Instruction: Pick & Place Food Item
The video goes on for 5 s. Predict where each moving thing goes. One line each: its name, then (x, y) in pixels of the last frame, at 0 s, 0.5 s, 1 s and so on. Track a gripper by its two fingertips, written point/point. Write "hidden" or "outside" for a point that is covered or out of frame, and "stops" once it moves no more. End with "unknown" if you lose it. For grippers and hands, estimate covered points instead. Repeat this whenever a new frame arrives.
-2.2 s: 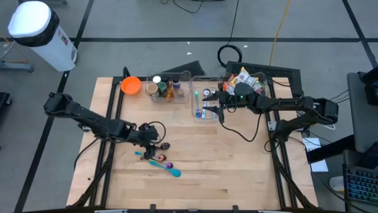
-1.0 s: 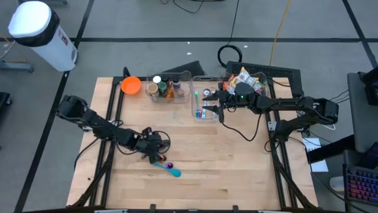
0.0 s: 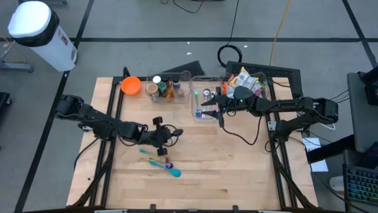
black spoon: (172, 135) (181, 122) (185, 114) (185, 114) (186, 114) (189, 106) (197, 97) (208, 90) stops
robot's left gripper: (173, 134)/(173, 134) (184, 119)/(184, 119) (187, 112)/(187, 113) (187, 112)/(187, 113) (187, 112)/(187, 113) (186, 109)/(187, 114) (183, 107)/(187, 118) stops
robot's right gripper: (202, 110)/(202, 104) (201, 115)/(201, 109) (198, 114)/(198, 107) (192, 111)/(192, 104) (190, 111)/(190, 111) (191, 107)/(191, 107) (205, 85)/(205, 85) (207, 89)/(207, 89) (206, 88)/(206, 88) stops

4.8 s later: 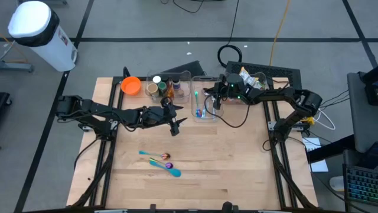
black spoon: (207, 92) (207, 92) (206, 93) (205, 96) (203, 99) (203, 100) stops
robot's left gripper: (183, 107)/(187, 117) (183, 107)/(187, 117) (183, 107)/(187, 117) (183, 107)/(187, 117) (183, 107)/(187, 117) (183, 107)/(187, 117) (185, 115)/(188, 125) (175, 138)/(175, 147) (169, 149)/(169, 159) (168, 149)/(169, 158) (169, 149)/(170, 155)
robot's right gripper: (205, 90)/(205, 90) (205, 90)/(205, 90) (204, 92)/(205, 89) (204, 92)/(205, 88) (203, 96)/(204, 92) (202, 98)/(203, 94) (200, 98)/(201, 94) (197, 111)/(197, 105) (196, 122)/(196, 117) stops

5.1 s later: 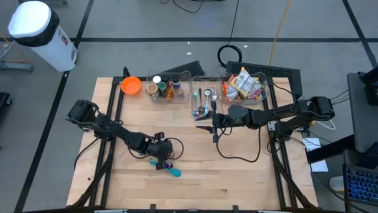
iridescent spoon with copper bowl: (158, 154) (164, 145) (171, 136) (177, 127) (173, 132) (169, 133) (166, 134) (165, 133) (166, 131) (172, 127) (181, 120)
robot's left gripper: (170, 149)/(171, 154) (180, 139)/(181, 145) (183, 122)/(185, 128) (186, 123)/(186, 123) (185, 129)/(185, 130) (169, 128)/(170, 131) (162, 126)/(163, 134) (160, 125)/(160, 132) (159, 131)/(159, 131) (167, 130)/(167, 130) (182, 118)/(182, 118)
robot's right gripper: (196, 125)/(196, 119) (196, 123)/(196, 118) (193, 125)/(194, 118) (177, 129)/(179, 119) (176, 140)/(176, 131) (172, 143)/(172, 134) (175, 143)/(174, 134) (179, 144)/(178, 135) (183, 145)/(182, 136) (200, 134)/(201, 125) (197, 126)/(199, 118)

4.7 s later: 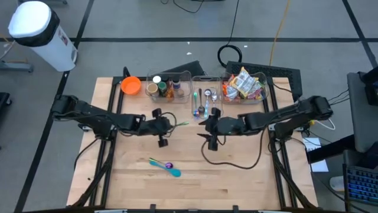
iridescent spoon with copper bowl: (175, 126) (184, 117) (186, 116) (186, 115) (190, 109) (195, 99) (202, 95) (207, 94) (207, 96) (207, 98) (206, 100)
robot's left gripper: (173, 127)/(173, 127) (183, 116)/(184, 116) (184, 115)/(184, 115) (184, 115)/(184, 115) (184, 117)/(187, 125) (176, 115)/(179, 127) (173, 108)/(177, 119) (173, 108)/(177, 118) (173, 108)/(176, 118) (172, 108)/(176, 118) (175, 134)/(174, 145)
robot's right gripper: (199, 132)/(200, 124) (198, 122)/(200, 113) (194, 115)/(196, 108) (194, 113)/(194, 112) (194, 112)/(194, 112) (198, 99)/(198, 99) (207, 86)/(207, 86) (205, 89)/(205, 89) (206, 91)/(206, 89) (203, 99)/(206, 91) (202, 109)/(202, 99)

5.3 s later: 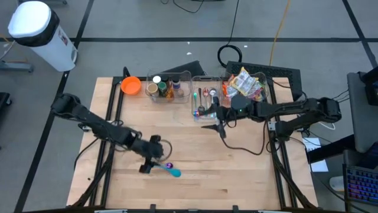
teal plastic spoon: (167, 169) (167, 169) (168, 167) (170, 169) (181, 134) (187, 119) (190, 114) (190, 115) (190, 117) (199, 102) (209, 88)
robot's left gripper: (164, 155)/(161, 165) (161, 163)/(159, 173) (160, 167)/(160, 168) (163, 167)/(163, 168) (176, 132)/(177, 133) (181, 113)/(182, 115) (182, 112)/(183, 113) (182, 113)/(183, 114) (185, 117)/(187, 124) (180, 120)/(182, 131) (173, 115)/(174, 126)
robot's right gripper: (202, 124)/(201, 113) (202, 131)/(200, 120) (201, 131)/(200, 120) (202, 134)/(201, 123) (205, 142)/(202, 131) (200, 123)/(201, 112) (195, 121)/(197, 111) (196, 117)/(196, 116) (195, 117)/(195, 117) (199, 110)/(199, 110) (209, 87)/(209, 87)

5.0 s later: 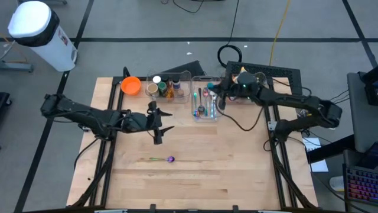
teal plastic spoon: (209, 88) (205, 92) (202, 98) (202, 101) stops
iridescent spoon with purple bowl: (164, 159) (164, 159) (164, 159) (164, 159) (164, 159) (167, 160) (167, 159) (165, 157) (165, 157) (166, 156) (173, 155)
robot's left gripper: (173, 115)/(174, 126) (173, 112)/(175, 123) (173, 114)/(175, 124) (173, 114)/(175, 124) (165, 137)/(165, 147) (161, 155)/(161, 164) (163, 147)/(164, 156) (162, 154)/(162, 163) (161, 158)/(161, 159) (167, 154)/(167, 154) (179, 154)/(179, 154)
robot's right gripper: (209, 87)/(209, 87) (203, 91)/(203, 91) (201, 96)/(202, 94) (202, 100)/(203, 92) (205, 114)/(204, 105) (205, 124)/(203, 115) (205, 124)/(203, 115) (205, 124)/(203, 115) (205, 124)/(203, 115) (205, 125)/(203, 116) (201, 140)/(198, 131)

